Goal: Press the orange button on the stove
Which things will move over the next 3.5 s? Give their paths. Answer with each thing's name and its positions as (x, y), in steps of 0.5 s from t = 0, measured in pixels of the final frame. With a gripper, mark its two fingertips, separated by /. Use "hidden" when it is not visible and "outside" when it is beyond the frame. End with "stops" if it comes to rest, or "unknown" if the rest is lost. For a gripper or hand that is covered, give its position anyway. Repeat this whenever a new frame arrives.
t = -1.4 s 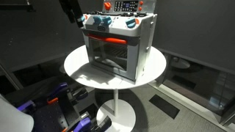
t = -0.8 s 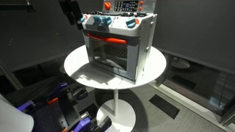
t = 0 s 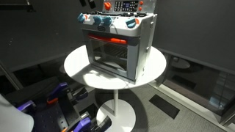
black robot gripper: (84, 6)/(93, 8) outside outside (140, 1)/(145, 2) (141, 2)/(147, 4) (142, 3)/(149, 5) (138, 5)/(144, 6) (131, 7)/(135, 8)

